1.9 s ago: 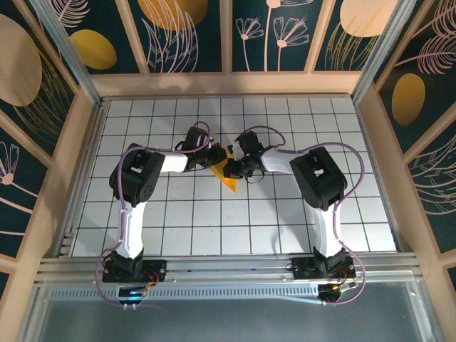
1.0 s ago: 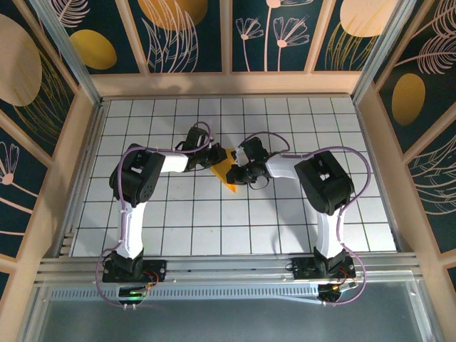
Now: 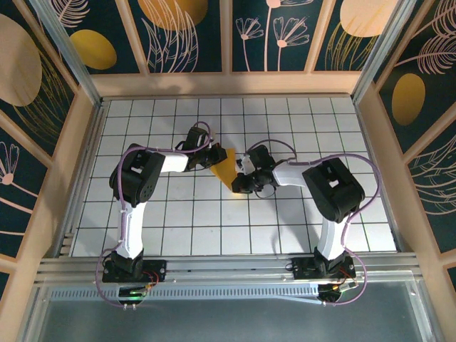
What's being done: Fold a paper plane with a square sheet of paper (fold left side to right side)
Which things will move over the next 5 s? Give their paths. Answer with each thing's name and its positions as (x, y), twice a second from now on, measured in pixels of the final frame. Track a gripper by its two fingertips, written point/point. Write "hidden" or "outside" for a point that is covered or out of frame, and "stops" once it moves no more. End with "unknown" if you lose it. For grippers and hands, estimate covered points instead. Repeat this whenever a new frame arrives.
orange folded paper: (224, 167) (224, 167) (224, 167) (223, 167) (223, 167) (222, 167) (222, 167) (222, 167) (222, 167) (224, 162) (230, 150)
robot's left gripper: (225, 156)/(225, 156) (225, 157)/(225, 156) (225, 157)/(225, 156) (225, 157)/(225, 156) (225, 157)/(225, 157) (224, 156)/(227, 154) (207, 139)/(215, 136) (186, 153)/(197, 149) (184, 153)/(196, 149) (185, 146)/(198, 141) (210, 136)/(215, 134)
robot's right gripper: (232, 191)/(232, 191) (232, 184)/(232, 184) (224, 175)/(224, 175) (223, 173)/(224, 173) (225, 181)/(226, 181) (233, 194)/(233, 194) (233, 163)/(240, 163) (230, 165)/(235, 166) (228, 165)/(232, 166) (233, 158)/(233, 158) (246, 138)/(246, 138)

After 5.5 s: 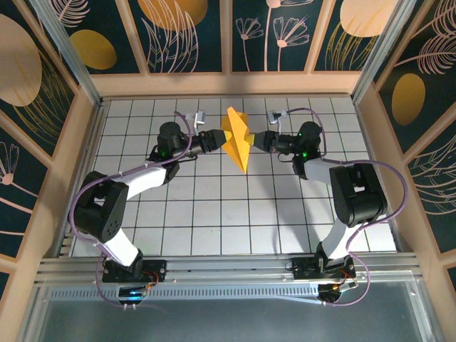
orange folded paper: (236, 138) (233, 138) (234, 138) (234, 137) (235, 136) (237, 137) (241, 135) (250, 133) (250, 155) (249, 164) (249, 164)
robot's left gripper: (226, 136)/(231, 135) (232, 136)/(234, 135) (233, 135)/(233, 135) (232, 133)/(232, 133) (234, 133)/(234, 133) (235, 133)/(235, 133) (218, 131)/(224, 131) (166, 143)/(182, 139) (140, 159)/(159, 150) (147, 160)/(166, 152) (189, 157)/(202, 152)
robot's right gripper: (246, 139)/(246, 139) (243, 141)/(243, 141) (244, 141)/(244, 141) (249, 144)/(255, 142) (241, 156)/(246, 155) (242, 146)/(243, 145) (246, 141)/(246, 141) (255, 135)/(255, 135) (256, 161)/(256, 161) (243, 173)/(253, 167) (254, 154)/(274, 153)

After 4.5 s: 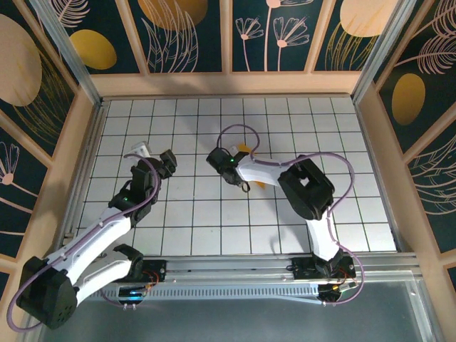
orange folded paper: (249, 164) (249, 164) (249, 164) (249, 164) (246, 165) (235, 166) (237, 174) (237, 176) (238, 177) (239, 177) (242, 179)
robot's left gripper: (147, 160)/(166, 152) (190, 157)/(202, 152) (221, 162)/(231, 156) (231, 160)/(239, 154) (237, 158)/(237, 157) (226, 159)/(226, 159) (228, 164)/(228, 164) (228, 166)/(228, 166) (223, 166)/(227, 167) (220, 167)/(229, 170) (242, 184)/(254, 192)
robot's right gripper: (243, 173)/(253, 166) (254, 154)/(275, 153) (271, 150)/(290, 160) (275, 146)/(293, 156) (274, 146)/(291, 155) (262, 153)/(273, 155) (241, 171)/(248, 169) (241, 161)/(244, 159) (243, 159)/(243, 159) (245, 158)/(245, 158) (248, 162)/(248, 162)

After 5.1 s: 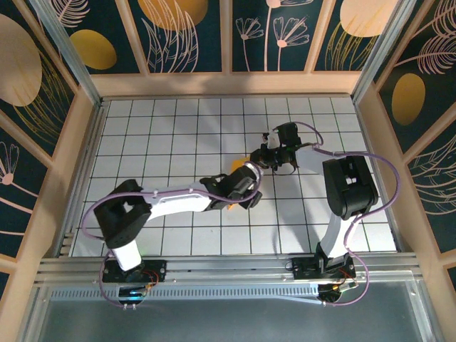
orange folded paper: (242, 179) (243, 180) (244, 180) (245, 180) (246, 180) (247, 178) (249, 177) (251, 176) stops
robot's left gripper: (244, 186)/(256, 194) (237, 187)/(248, 196) (237, 189)/(241, 192) (239, 191)/(239, 191) (241, 193)/(241, 193) (246, 188)/(246, 188) (249, 184)/(249, 184) (252, 185)/(252, 185) stops
robot's right gripper: (248, 162)/(248, 162) (248, 162)/(249, 162) (249, 163)/(249, 163) (251, 162)/(251, 162) (275, 152)/(279, 155) (281, 157)/(287, 161) (271, 162)/(277, 166) (263, 165)/(268, 169) (258, 167)/(263, 170) (255, 170)/(260, 173) (253, 172)/(258, 175)

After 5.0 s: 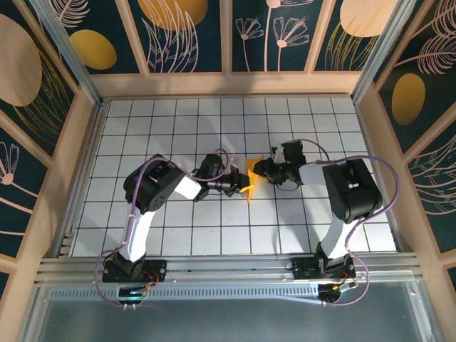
robot's left gripper: (253, 185)/(253, 185) (251, 185)/(254, 182) (246, 180)/(250, 177) (248, 178)/(249, 177) (248, 178)/(248, 178) (248, 178)/(248, 178) (248, 178)/(248, 178) (248, 178)/(248, 178) (247, 178)/(247, 178) (245, 176)/(247, 175) (239, 170)/(240, 170)

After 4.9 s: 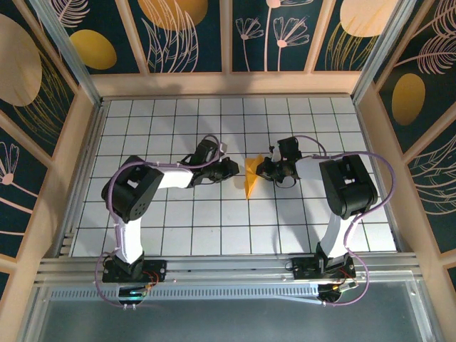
robot's left gripper: (238, 171)/(239, 171) (249, 178)/(249, 178) (250, 179)/(250, 179) (255, 181)/(255, 181) (254, 185)/(254, 185) (251, 188)/(251, 188) stops
robot's right gripper: (256, 174)/(257, 174) (256, 174)/(257, 174) (256, 174)/(257, 174) (256, 174)/(256, 174) (256, 174)/(256, 174) (256, 174)/(256, 174) (256, 173)/(256, 174) (258, 168)/(258, 169) (253, 176)/(253, 176) (253, 170)/(253, 170) (257, 165)/(257, 165)

